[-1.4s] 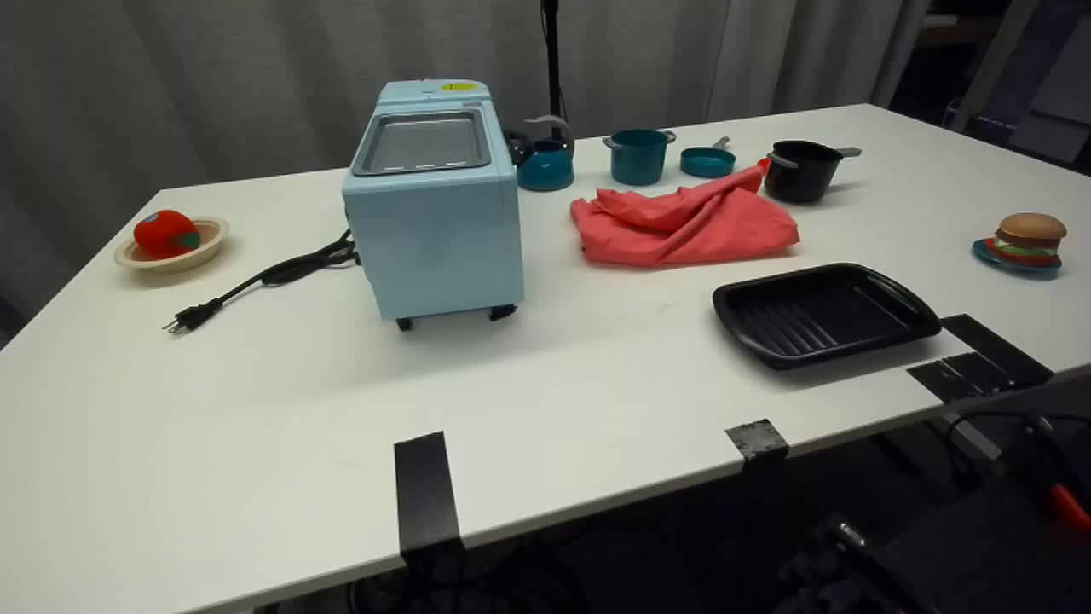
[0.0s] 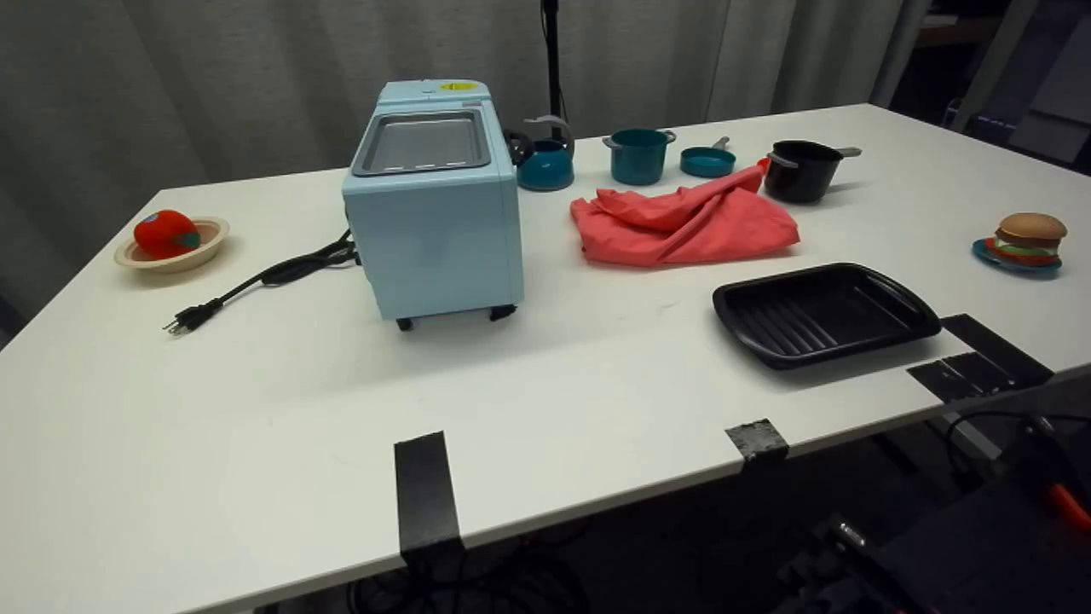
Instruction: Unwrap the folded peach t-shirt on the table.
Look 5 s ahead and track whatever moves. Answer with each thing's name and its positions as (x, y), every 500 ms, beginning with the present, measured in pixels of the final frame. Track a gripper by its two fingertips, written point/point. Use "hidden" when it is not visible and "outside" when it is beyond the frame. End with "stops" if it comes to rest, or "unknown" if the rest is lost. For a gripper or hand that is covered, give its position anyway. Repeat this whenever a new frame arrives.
gripper: outside outside (921, 46)/(861, 57) (820, 119)/(765, 128) (785, 140)/(734, 148) (787, 137)/(736, 145) (730, 151)/(681, 157) (669, 179)/(622, 185) (651, 197)/(607, 203) (635, 202)/(606, 206) (620, 196)/(615, 196)

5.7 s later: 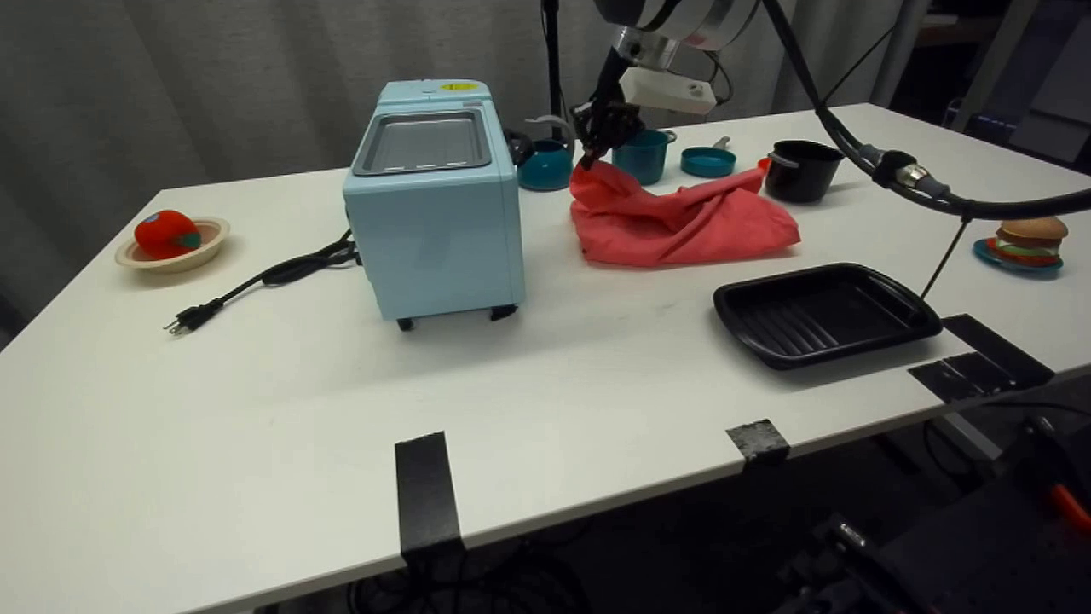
peach t-shirt: (680, 220) (666, 211) (682, 222) (681, 281) (677, 304) stops
gripper: (587, 168)/(586, 168) (591, 142)/(590, 142) (682, 166)/(681, 166) (769, 228)/(759, 226) (805, 202)/(777, 198) (796, 204)/(755, 205) (774, 238)/(732, 248) (748, 239)/(708, 255) (710, 250)/(682, 259) (693, 245)/(689, 246) (703, 246)/(701, 247)

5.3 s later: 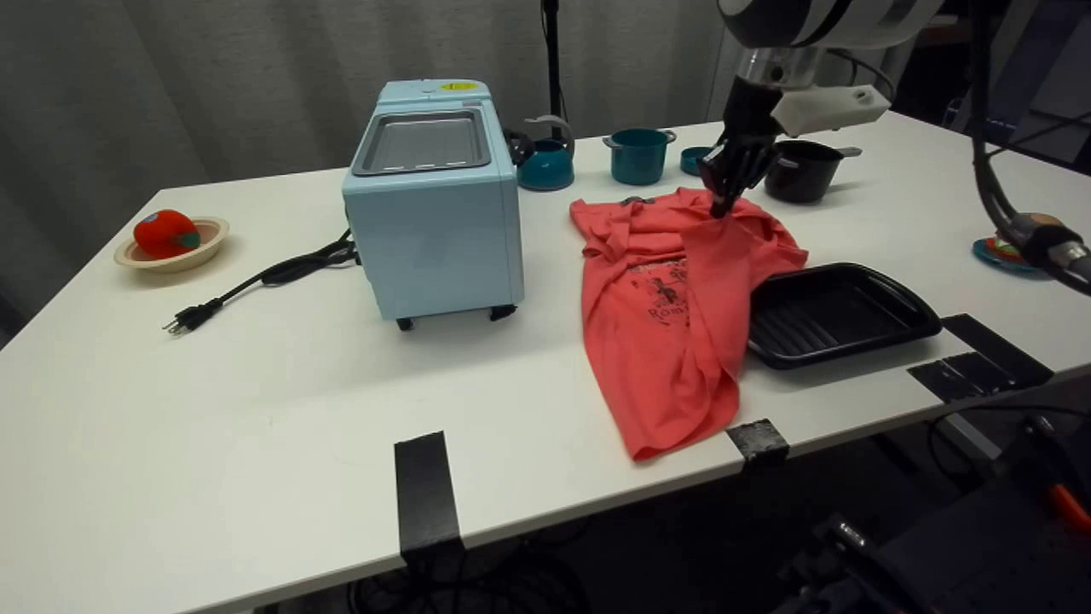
peach t-shirt: (677, 304) (688, 303) (707, 310) stops
gripper: (720, 217)/(718, 217) (818, 181)/(816, 182) (951, 205)/(945, 211) (996, 197)/(975, 228) (946, 173)/(908, 207) (822, 174)/(775, 198) (725, 195)/(679, 213) (697, 195)/(651, 210) (687, 202)/(641, 218) (654, 223)/(608, 239) (640, 242)/(594, 257)

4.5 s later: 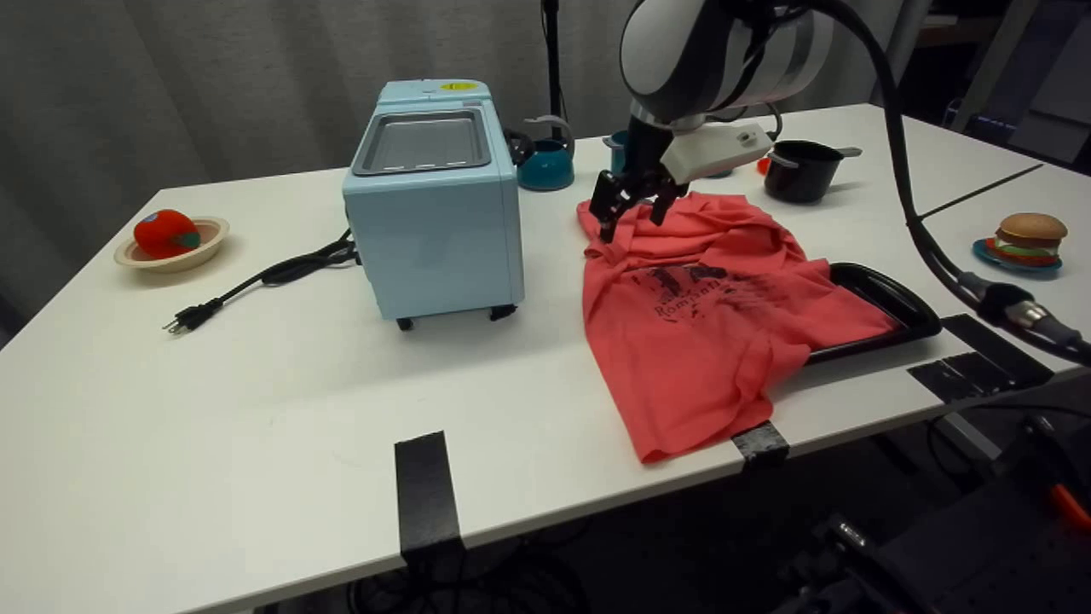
peach t-shirt: (709, 310) (709, 310) (709, 310) (709, 310) (709, 309) (713, 303) (719, 296) (728, 289) (739, 288) (737, 298) (735, 302)
gripper: (652, 224)/(607, 240) (639, 242)/(593, 258) (624, 244)/(594, 254) (610, 244)/(607, 244) (622, 207)/(621, 207) (700, 137)/(699, 138) (836, 101)/(835, 101) (943, 66)/(941, 67) (1026, 45)/(1024, 46) (1047, 31)/(1000, 56) (931, 63)/(856, 91)

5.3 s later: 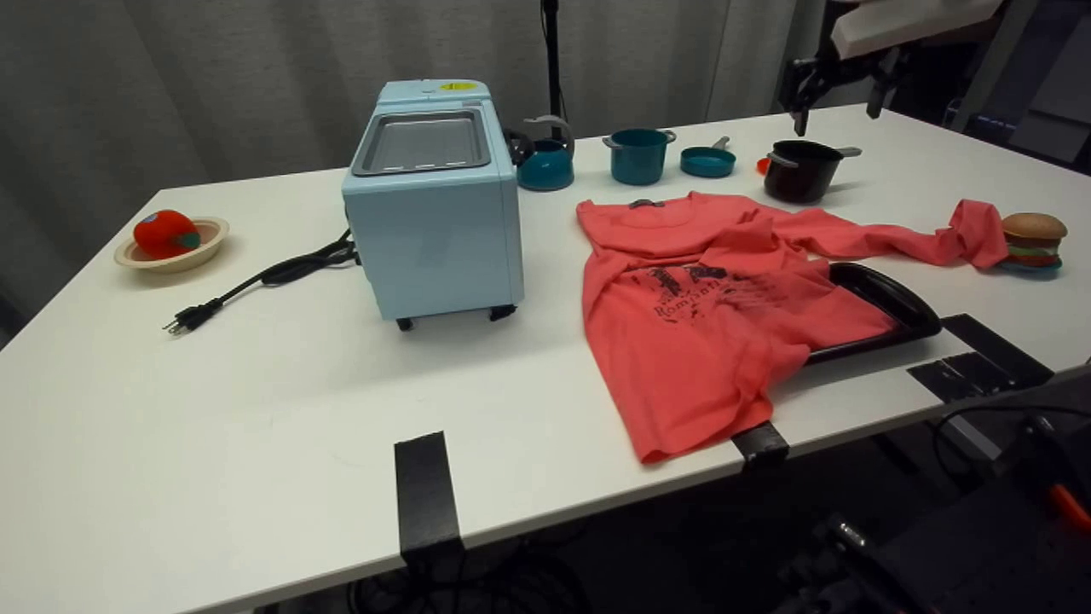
gripper: (869, 115)/(802, 132) (828, 192)/(767, 201) (802, 220)/(745, 227) (777, 234)/(739, 237) (751, 233)/(746, 233) (717, 197)/(712, 197) (626, 145)/(622, 145) (554, 121)/(550, 119) (570, 130)/(561, 126) (601, 147)/(557, 128) (652, 126)/(598, 110)

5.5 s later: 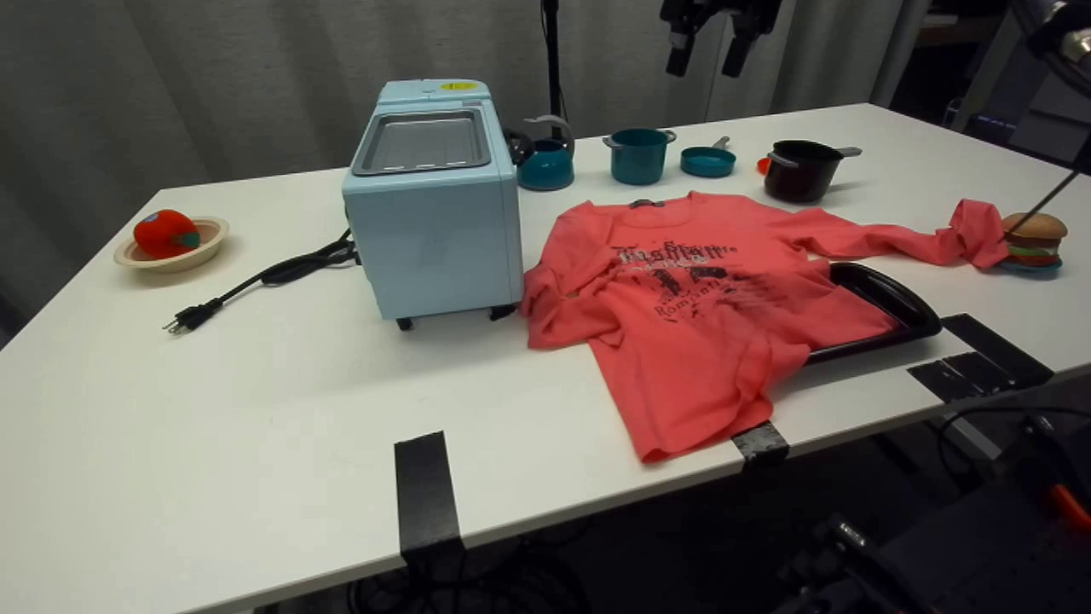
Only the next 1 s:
gripper: (731, 75)/(681, 75) outside/(728, 1) outside

